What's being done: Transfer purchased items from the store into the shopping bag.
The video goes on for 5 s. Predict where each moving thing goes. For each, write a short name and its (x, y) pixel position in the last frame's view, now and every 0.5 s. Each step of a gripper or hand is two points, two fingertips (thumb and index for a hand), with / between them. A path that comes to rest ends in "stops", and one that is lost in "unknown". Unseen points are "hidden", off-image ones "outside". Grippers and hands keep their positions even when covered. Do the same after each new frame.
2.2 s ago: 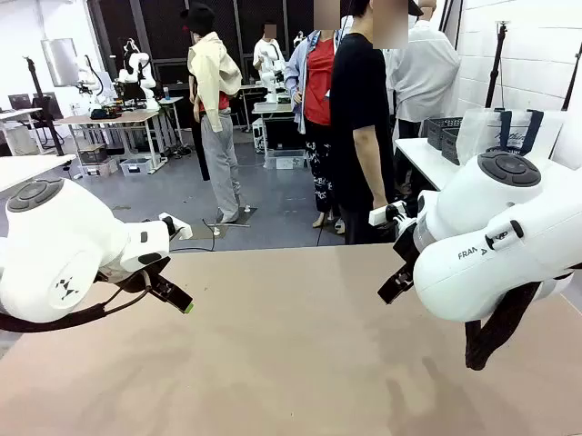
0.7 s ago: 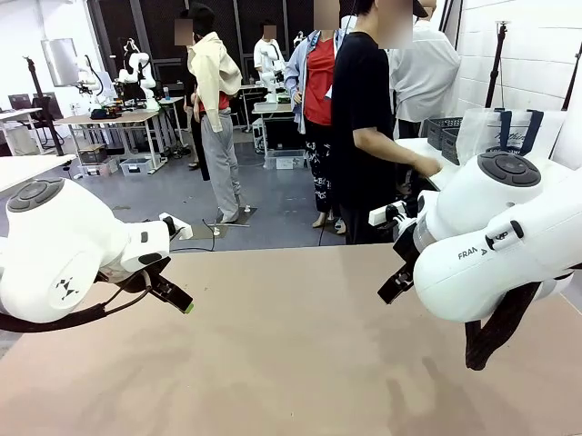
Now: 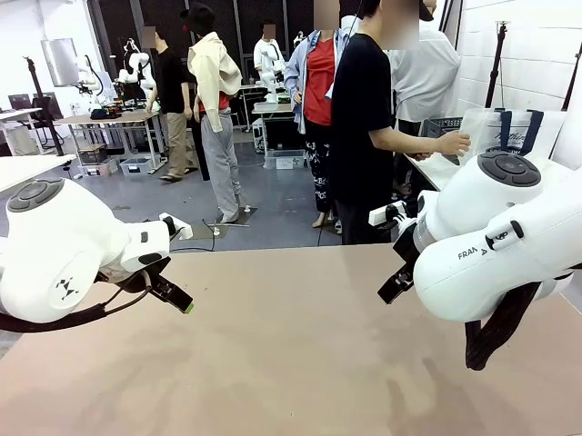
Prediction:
white shopping bag with navy handles: (510, 142) (510, 142) (507, 143) (500, 136) (465, 135) (402, 154) (323, 197) (294, 239) (286, 269) (286, 274) (286, 274)
hand on the left: (467, 134)/(470, 141) (468, 140)/(472, 146) (465, 157)/(470, 164) (465, 157)/(470, 164) (433, 158)/(435, 166) (358, 173)/(357, 182) (298, 200)/(292, 215) (274, 239)/(269, 256) (261, 261)/(255, 274) (253, 269)/(247, 282) (254, 249)/(248, 264)
hand on the right: (431, 152)/(423, 159) (454, 137)/(456, 145) (479, 119)/(491, 128) (472, 123)/(484, 132) (446, 143)/(455, 153) (414, 182)/(411, 195) (356, 235)/(354, 251) (321, 274)/(334, 293) (318, 300)/(330, 320) (326, 300)/(339, 319) (352, 263)/(367, 277)
robot's left gripper: (189, 310)/(160, 293) (189, 310)/(160, 293) (189, 310)/(160, 293) (189, 310)/(160, 293) (189, 310)/(160, 293) (189, 310)/(160, 293) (189, 310)/(160, 293) (190, 311)/(161, 294) (208, 300)/(178, 288) (209, 249)/(179, 244) (229, 222)/(198, 220)
robot's right gripper: (414, 279)/(383, 300) (414, 279)/(383, 300) (414, 279)/(383, 300) (414, 279)/(383, 300) (414, 279)/(383, 300) (414, 279)/(383, 300) (414, 279)/(383, 300) (412, 282)/(382, 304) (397, 287)/(368, 308) (387, 236)/(356, 253) (373, 195)/(339, 207)

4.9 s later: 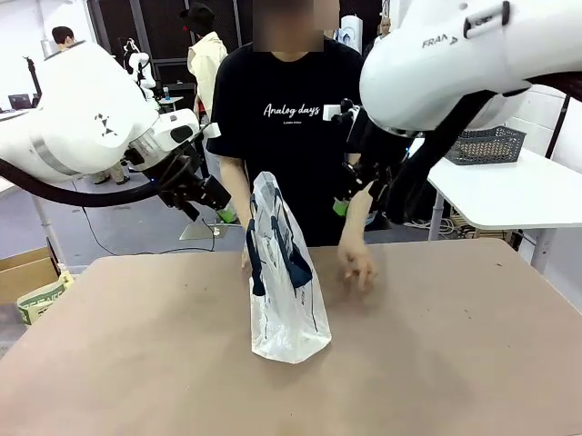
hand on the left: (252, 260)/(246, 275) (260, 205)/(256, 218) (263, 203)/(258, 216) (267, 201)/(261, 215) (307, 203)/(302, 216) (356, 205)/(352, 218) (405, 208)/(402, 220) (410, 210)/(406, 222) (416, 213)/(409, 224) (427, 172)/(430, 189) (433, 134)/(445, 157)
hand on the right: (346, 275)/(363, 290) (376, 213)/(385, 224) (379, 215)/(388, 227) (381, 218)/(392, 229) (399, 193)/(407, 206) (421, 163)/(425, 177) (442, 132)/(443, 148) (447, 131)/(446, 149) (451, 130)/(449, 150) (443, 127)/(443, 141) (430, 126)/(434, 135)
robot's left gripper: (228, 221)/(197, 219) (226, 226)/(194, 224) (241, 209)/(203, 220) (248, 205)/(208, 218) (254, 203)/(215, 222) (256, 215)/(216, 235) (258, 217)/(218, 239) (264, 227)/(224, 249) (265, 226)/(226, 249) (266, 223)/(228, 246) (259, 227)/(235, 242)
robot's right gripper: (372, 199)/(338, 211) (370, 198)/(335, 210) (346, 188)/(304, 189) (325, 177)/(284, 176) (319, 181)/(279, 177) (305, 185)/(265, 180) (301, 196)/(261, 193) (304, 203)/(264, 200) (304, 204)/(265, 201) (304, 207)/(265, 204) (293, 210)/(267, 208)

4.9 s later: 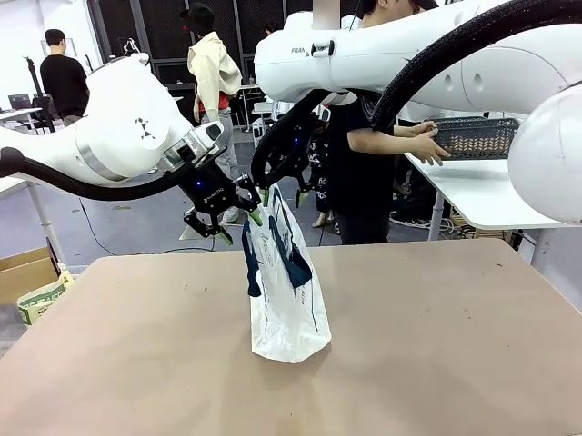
white shopping bag with navy handles: (286, 274) (285, 274) (285, 274) (285, 274) (281, 272) (264, 263) (262, 262) (267, 261) (268, 260) (270, 259) (272, 258)
gray plastic basket: (475, 138) (462, 162) (446, 185) (424, 217) (431, 244) (457, 273) (470, 295) (474, 300) stops
brown spiral notebook: (476, 143) (463, 168) (447, 191) (420, 223) (424, 250) (448, 281) (460, 303) (465, 307) (464, 300) (461, 265) (420, 200)
small translucent yellow tape dispenser: hidden hidden hidden (433, 216) (446, 236) (472, 261) (485, 279) (488, 283) (488, 283) hidden (487, 282)
hand on the left: (436, 131)/(450, 154) (419, 142)/(428, 165) (400, 154)/(406, 178) (380, 173)/(376, 196) (380, 195)/(376, 213) (395, 218)/(391, 240) (401, 235)/(397, 259) (394, 237)/(389, 256) (360, 212)/(362, 227) (394, 189)/(394, 206) (390, 153)/(395, 163)
hand on the right: (434, 124)/(436, 133) (423, 134)/(428, 145) (416, 149)/(422, 162) (401, 171)/(409, 187) (406, 191)/(417, 208) (425, 212)/(438, 229) (432, 227)/(448, 244) (439, 231)/(459, 249) (456, 236)/(488, 251) (462, 224)/(486, 233) (441, 171)/(456, 185)
robot's left gripper: (260, 226)/(233, 242) (256, 233)/(246, 239) (253, 236)/(253, 236) (253, 236)/(253, 236) (248, 236)/(247, 236) (211, 242)/(210, 242) (202, 247)/(202, 247) (213, 246)/(212, 246) (212, 246)/(212, 247) (217, 244)/(217, 244) (221, 240)/(221, 240)
robot's right gripper: (295, 209)/(265, 206) (286, 213)/(276, 213) (282, 215)/(281, 215) (282, 215)/(281, 215) (285, 214)/(284, 214) (314, 210)/(313, 210) (324, 208)/(323, 208) (322, 206)/(321, 206) (322, 206)/(321, 207) (316, 206)/(315, 206) (313, 204)/(312, 204)

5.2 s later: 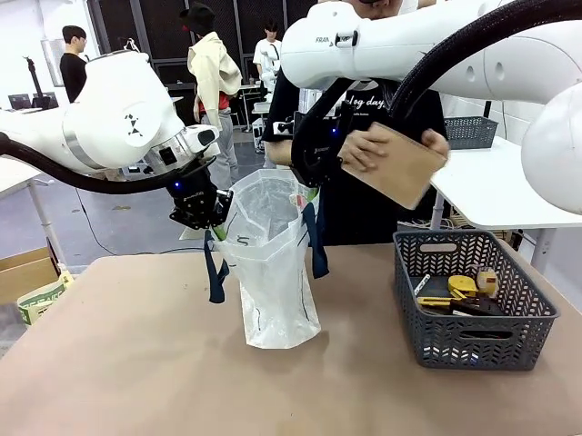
brown spiral notebook: (394, 165) (351, 167) (348, 177) (342, 177) (306, 170) (258, 161) (244, 160) (250, 157) (255, 173) (265, 215) (276, 239)
yellow utility knife: (441, 301) (441, 300) (440, 288) (451, 233) (439, 174) (393, 170) hidden hidden (273, 118) (278, 111) (267, 112)
black stapler: (474, 308) (474, 308) (467, 301) (462, 253) (435, 190) (384, 179) hidden hidden (264, 127) (267, 122) (256, 126)
yellow and black screwdriver: (469, 302) (469, 302) hidden hidden (457, 293) stops
hand on the left: (379, 134)/(387, 141) (333, 143)/(342, 156) (331, 151)/(339, 165) (323, 153)/(331, 168) (287, 152)/(296, 168) (244, 148)/(254, 165) (233, 141)/(238, 159) (244, 124)/(243, 148) (255, 131)/(255, 154) (265, 167)/(273, 184) (252, 163)/(257, 178)
hand on the right: (426, 140)/(436, 159) (457, 267)/(476, 293) (455, 283)/(463, 309) (451, 241)/(460, 266) (424, 185)/(430, 205) (353, 160)/(353, 178) (309, 140)/(304, 156) (282, 138)/(276, 153) (269, 132)/(263, 146) (275, 124)/(267, 138) (261, 120)/(258, 143)

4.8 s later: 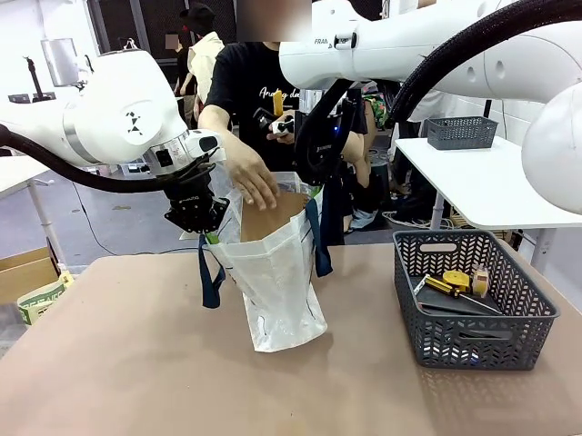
yellow utility knife: (279, 110) (248, 115) hidden hidden hidden hidden hidden hidden hidden hidden hidden
black stapler: (268, 121) (238, 134) hidden hidden hidden hidden hidden hidden hidden hidden hidden
yellow tape measure: (456, 280) (456, 280) (456, 280) (456, 280) (456, 280) (458, 280) (459, 280) (462, 281) (465, 266) (444, 190) (351, 151)
small translucent yellow tape dispenser: (480, 281) (480, 281) (480, 281) (480, 281) (480, 281) (479, 281) (478, 282) (478, 282) (478, 267) (454, 193) (357, 157)
yellow and black screwdriver: (457, 293) (457, 293) (457, 293) (457, 293) (457, 293) (457, 293) (457, 293) (455, 297) (449, 286) (404, 211) (265, 142)
hand on the left: (272, 184)/(277, 202) (222, 132)/(226, 144) (227, 144)/(233, 157) (232, 156)/(240, 170) (268, 181)/(277, 197) (353, 225)/(359, 244) (437, 269)/(440, 290) (453, 284)/(452, 303) (448, 277)/(445, 292) (401, 205)/(403, 217) (271, 136)/(276, 149)
hand on the right: (276, 123)/(268, 137) (240, 116)/(244, 152) (247, 135)/(255, 160) (254, 155)/(265, 168) (290, 183)/(305, 190) (369, 224)/(387, 233) (448, 266)/(470, 275) (461, 278)/(482, 289) (457, 265)/(478, 278) (435, 187)/(450, 201) (348, 143)/(341, 164)

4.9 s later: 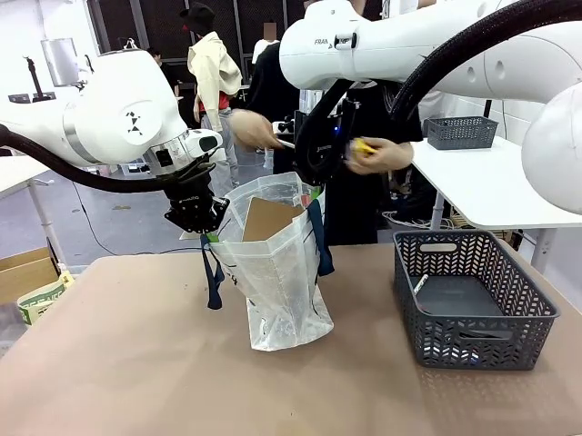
yellow tape measure: (362, 149) (310, 159) (257, 170) hidden hidden hidden hidden hidden hidden hidden hidden
small translucent yellow tape dispenser: (366, 156) (318, 162) (269, 167) hidden hidden hidden hidden hidden hidden hidden hidden
yellow and black screwdriver: (268, 138) (251, 155) (235, 173) hidden hidden hidden hidden hidden hidden hidden hidden
black scissors: (479, 335) (479, 335) (479, 335) (479, 335) (479, 335) (479, 335) (479, 334) (479, 334) (477, 275) (458, 189) (372, 141)
black pen with red tip: hidden hidden hidden hidden hidden hidden hidden hidden hidden (452, 294) (331, 202)
hand on the left: (275, 134)/(280, 147) (258, 142)/(258, 158) (241, 149)/(236, 169) (250, 153)/(246, 166) (338, 161)/(334, 173) (405, 193)/(401, 207) (423, 240)/(418, 255) (442, 287)/(436, 303) (457, 307)/(451, 323) (444, 290)/(439, 305) (333, 199)/(329, 212)
hand on the right: (359, 142)/(350, 163) (302, 150)/(306, 166) (245, 158)/(261, 168) (266, 154)/(258, 167) (354, 214)/(359, 229) (419, 268)/(439, 281) (439, 287)/(459, 298) (459, 307)/(479, 315) (465, 261)/(472, 270) (448, 181)/(439, 194) (381, 138)/(374, 153)

